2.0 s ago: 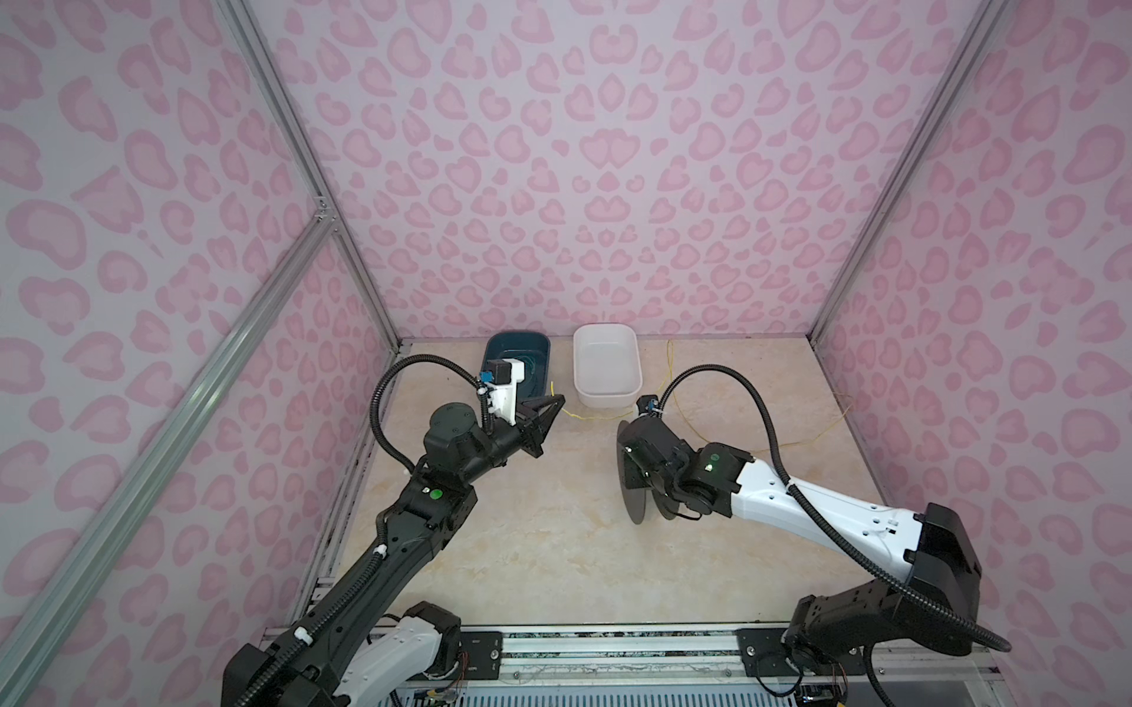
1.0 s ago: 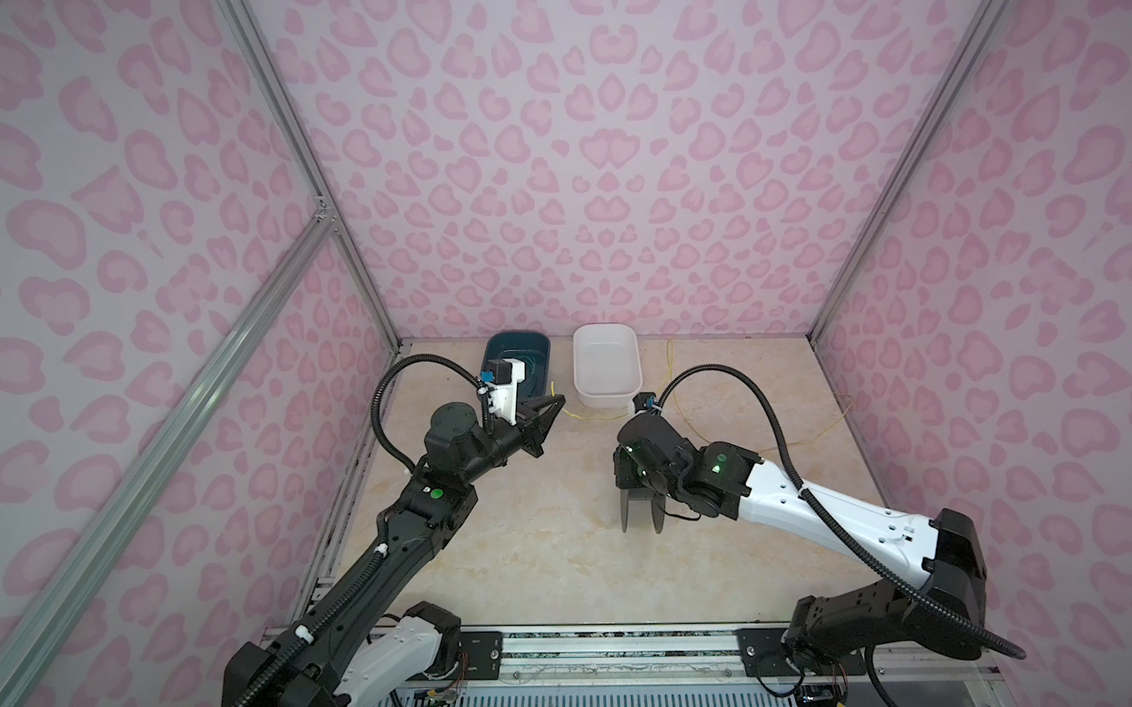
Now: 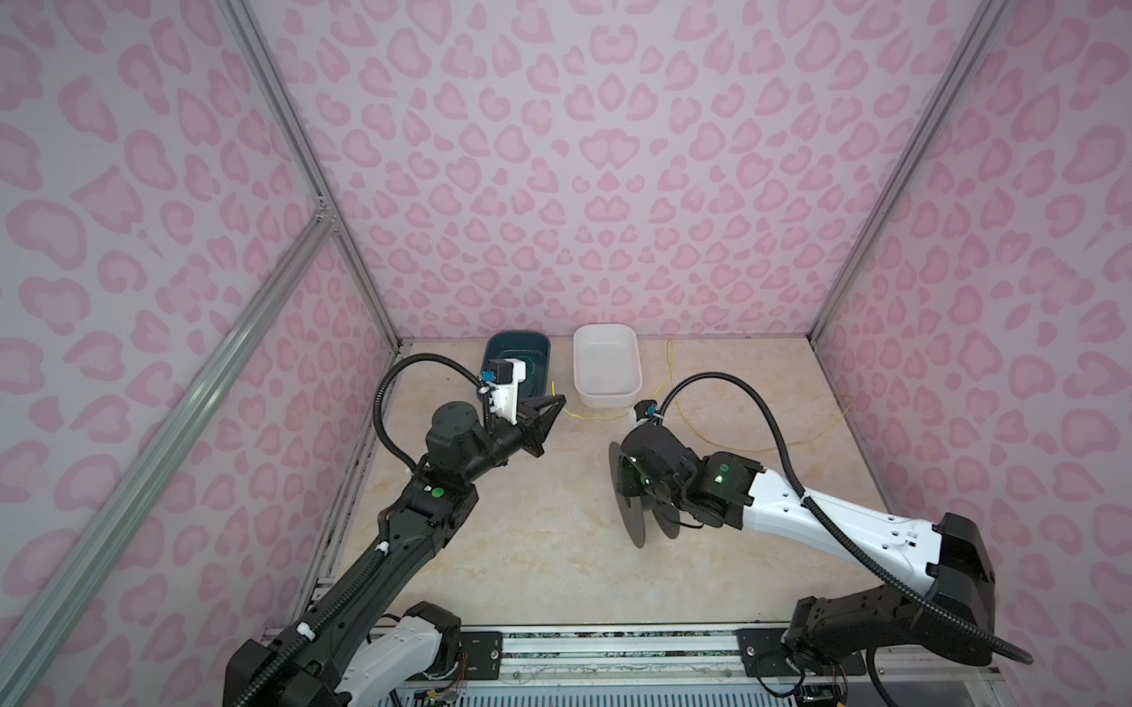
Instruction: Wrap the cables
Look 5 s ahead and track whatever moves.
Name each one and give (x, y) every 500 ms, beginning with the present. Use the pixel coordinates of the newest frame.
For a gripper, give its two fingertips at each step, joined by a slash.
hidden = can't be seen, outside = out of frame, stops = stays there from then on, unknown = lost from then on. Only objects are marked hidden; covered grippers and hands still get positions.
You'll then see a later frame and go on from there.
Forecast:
dark gray spool: (646, 491) (644, 487) (631, 478) (619, 484) stops
thin yellow cable: (679, 410) (679, 410) (679, 410) (679, 410) (679, 410) (675, 401) (680, 384) (682, 380) (686, 375) (706, 368) (734, 403)
robot's left gripper: (564, 399)/(565, 399) (563, 398)/(565, 399) (564, 398)/(565, 399) (565, 399)/(565, 399) (565, 399)/(566, 399) (564, 380)/(565, 380) (577, 372)/(578, 372) (574, 370)/(576, 370) (573, 368)/(574, 368) (556, 374)/(579, 373) (555, 482)/(579, 478)
robot's right gripper: (622, 464)/(623, 464) (652, 457)/(652, 457) (659, 457)/(660, 457) (657, 462)/(658, 464) (668, 461)/(678, 478) (642, 415)/(649, 431) (608, 383)/(608, 398) (605, 368)/(604, 372) (594, 371)/(593, 372) (620, 365)/(620, 366) (681, 429)/(681, 430)

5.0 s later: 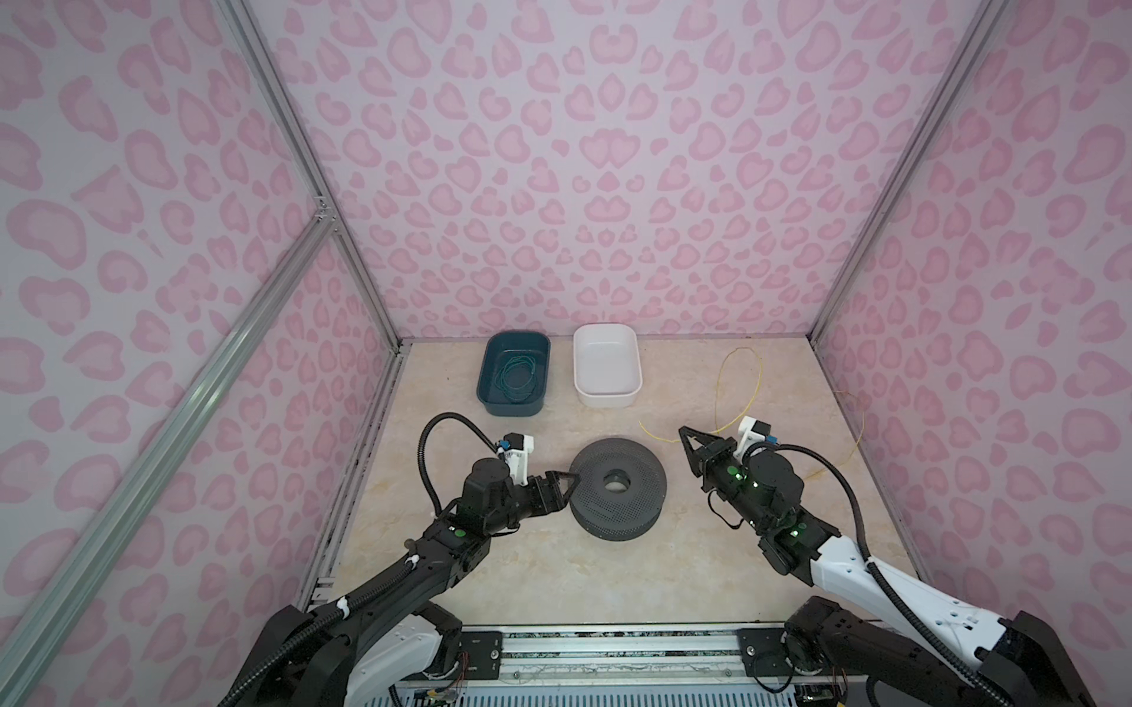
dark gray spool: (615, 488) (615, 488) (624, 484) (607, 445) (575, 456) (607, 470) (601, 472) (595, 473) (589, 479) (587, 486) (598, 489)
thin yellow cable: (734, 403) (739, 426) (736, 426) (743, 408) (755, 399) (753, 394) (723, 389) (707, 383) (673, 375) (649, 375) (643, 381)
robot's left gripper: (555, 482)/(579, 478) (571, 502)/(589, 496) (587, 486)/(591, 485) (587, 441)/(588, 441) (584, 453)/(586, 454) (611, 473)/(613, 475) (603, 473)/(612, 483) (591, 457)/(612, 477) (545, 477)/(568, 488) (565, 474)/(569, 477) (580, 464)/(583, 467)
robot's right gripper: (681, 430)/(681, 430) (678, 463)/(678, 464) (674, 460)/(674, 460) (685, 443)/(685, 443) (703, 430)/(704, 431) (704, 426)/(704, 426) (673, 427)/(673, 428) (663, 422)/(663, 422) (626, 417)/(627, 417) (618, 427)/(619, 427) (619, 432)/(619, 432)

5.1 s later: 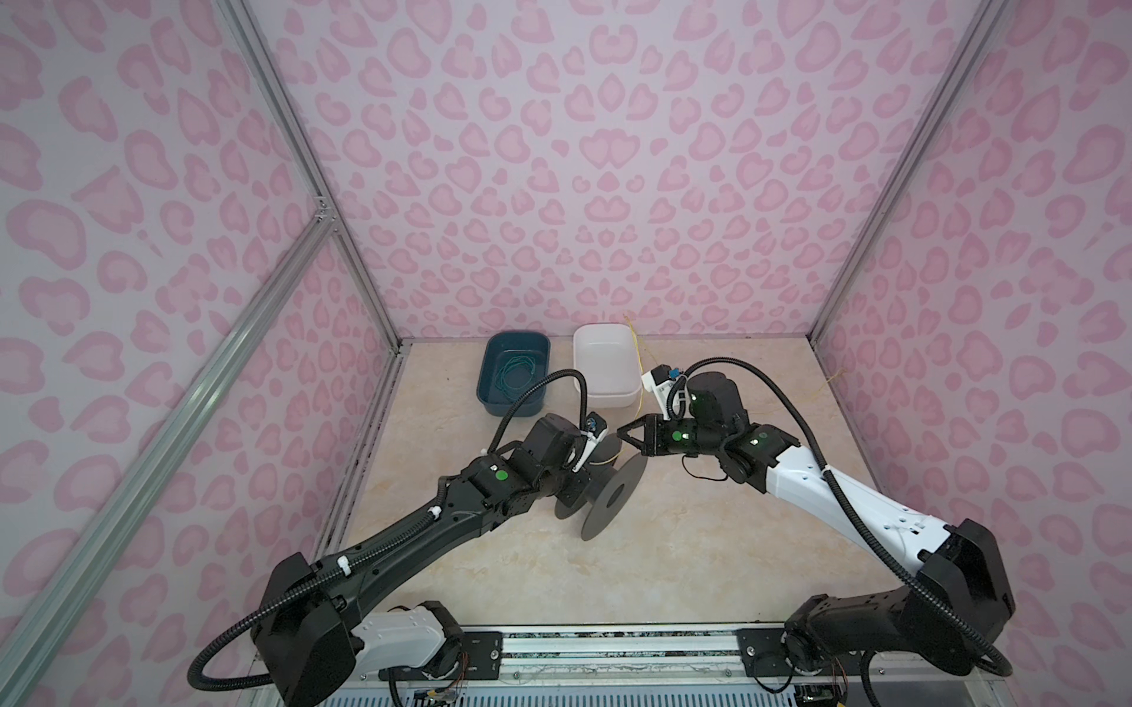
thin yellow cable: (642, 382) (640, 381) (637, 380) (631, 380) (628, 380) (629, 380) (640, 382) (653, 390) (663, 398) stops
robot's right gripper: (618, 432)/(618, 432) (616, 434)/(616, 434) (610, 434)/(611, 434) (605, 436)/(605, 436) (599, 438)/(599, 438) (599, 439)/(599, 439) (613, 425)/(621, 425) (729, 403)/(741, 412) (821, 393)/(834, 417) (819, 367)/(827, 388) (808, 353)/(812, 365)

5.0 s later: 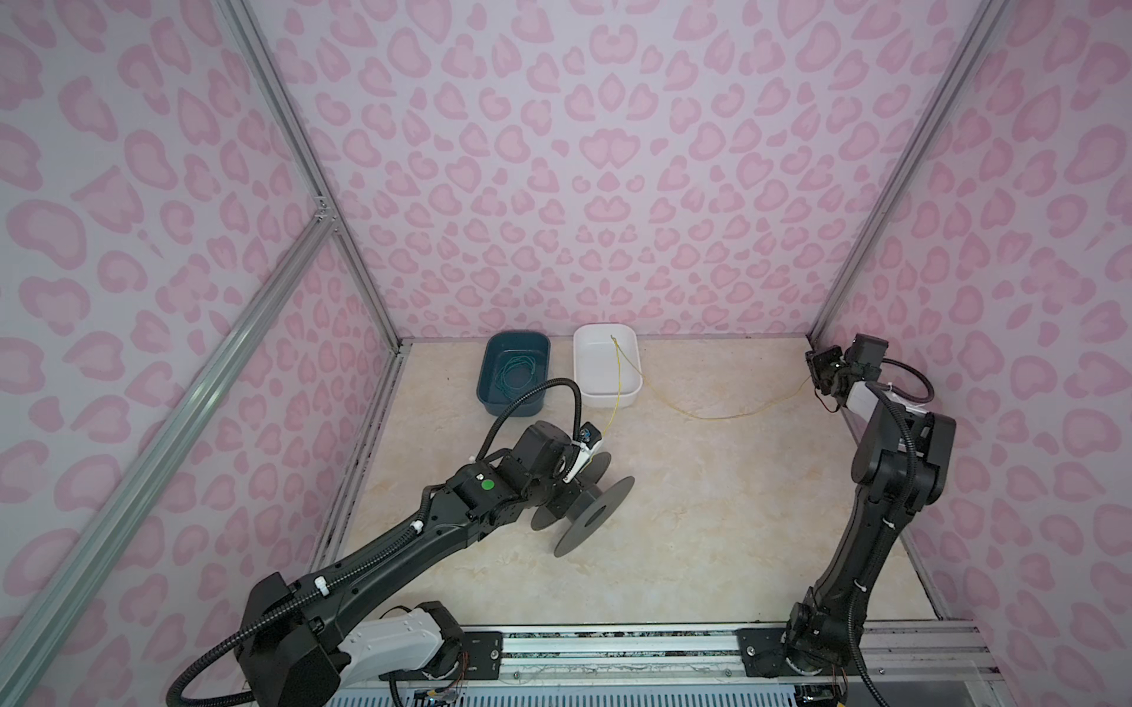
dark gray spool: (582, 504) (582, 504) (584, 502) (585, 501) (576, 480) (553, 431) (530, 382) (486, 270) (474, 263) (481, 293) (498, 328)
thin yellow cable: (663, 398) (663, 398) (662, 393) (660, 390) (653, 389) (641, 388) (629, 387) (623, 433) (621, 465) (672, 405) (706, 350)
robot's left gripper: (577, 475)/(579, 477) (577, 474)/(579, 476) (578, 473)/(580, 475) (580, 473)/(582, 475) (579, 473)/(581, 475) (572, 463)/(574, 465) (508, 363)/(511, 365) (456, 260)/(460, 260) (450, 254)/(454, 253) (454, 284)/(457, 283) (458, 319)/(460, 318)
robot's right gripper: (808, 353)/(812, 365) (806, 368)/(810, 378) (818, 350)/(823, 363) (796, 372)/(802, 386) (785, 374)/(785, 375) (793, 358)/(793, 359) (761, 388)/(761, 388) (692, 430)/(693, 430) (665, 417)/(665, 417) (678, 354)/(679, 354) (754, 249)/(755, 249)

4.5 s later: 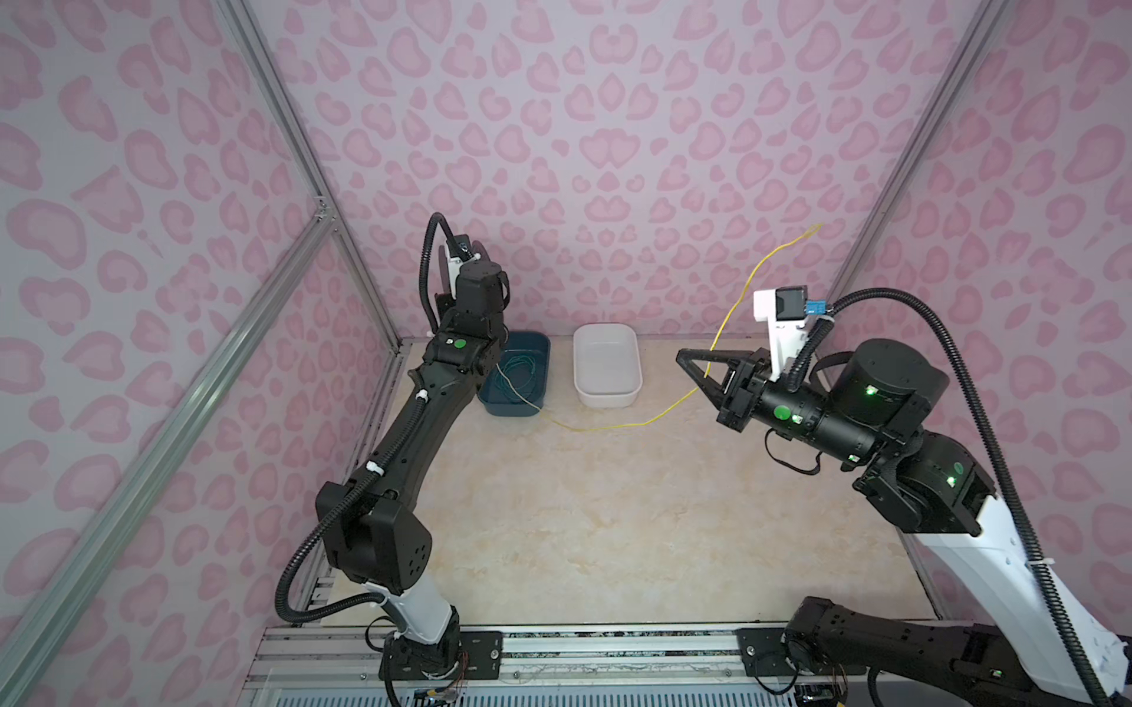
dark gray spool: (481, 293) (498, 328) (515, 363) (525, 398) (524, 434) (524, 465) (525, 465) (527, 440) (542, 397) (521, 349) (492, 298)
thin yellow cable: (672, 405) (706, 350) (740, 295) (756, 269) (745, 288) (730, 309) (691, 343) (673, 374) (680, 372) (671, 392) (659, 417)
robot's left gripper: (454, 284)/(457, 283) (458, 319)/(460, 318) (471, 339)/(474, 339) (526, 416)/(529, 417) (522, 438)/(524, 441) (509, 445)/(512, 448) (507, 446)/(509, 449) (501, 422)/(504, 424) (505, 375)/(508, 377) (488, 323)/(491, 323) (448, 287)/(451, 286)
robot's right gripper: (678, 354)/(679, 354) (754, 249)/(755, 249) (837, 176)/(837, 176) (854, 161)/(854, 162) (849, 181)/(849, 182) (769, 229)/(769, 230) (741, 273)/(742, 273) (750, 343)/(750, 344) (764, 379)/(764, 379) (762, 411)/(762, 411) (714, 429)/(715, 430)

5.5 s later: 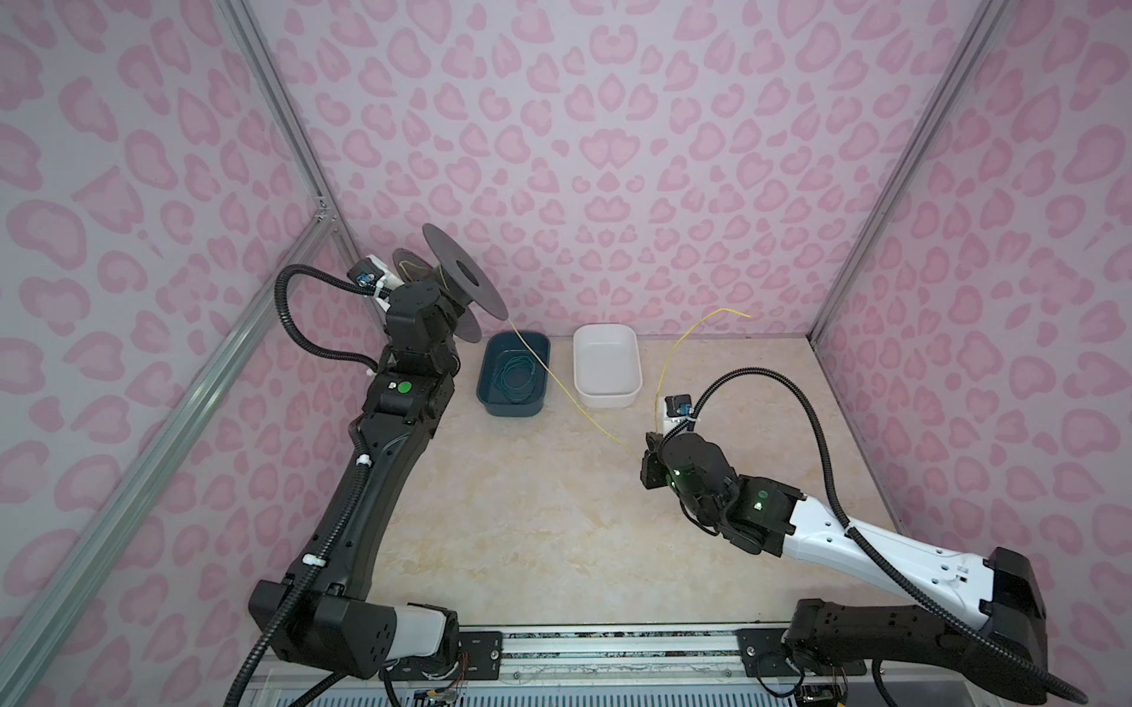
dark gray spool: (449, 285) (478, 313) (541, 350) (580, 376) (596, 421) (598, 440) (594, 451) (595, 457) (594, 474) (585, 509) (585, 520)
thin yellow cable: (623, 438) (591, 408) (669, 336) (713, 288) (732, 281) (739, 300) (726, 337) (713, 383) (698, 422) (696, 444) (706, 465)
robot's left gripper: (414, 284)/(416, 281) (454, 306)/(457, 305) (523, 330)/(526, 330) (575, 367)/(577, 369) (593, 408)/(596, 410) (584, 426)/(586, 429) (576, 435)/(579, 438) (573, 433)/(576, 436) (579, 453)/(581, 455) (579, 480)/(581, 482) (581, 495)/(583, 497)
robot's right gripper: (648, 435)/(649, 435) (628, 408)/(629, 408) (660, 320)/(661, 320) (703, 253)/(704, 253) (734, 236)/(735, 236) (742, 265)/(743, 265) (741, 304)/(741, 304) (731, 371)/(731, 371) (730, 414)/(730, 415) (720, 420)/(724, 426) (717, 383)/(728, 392)

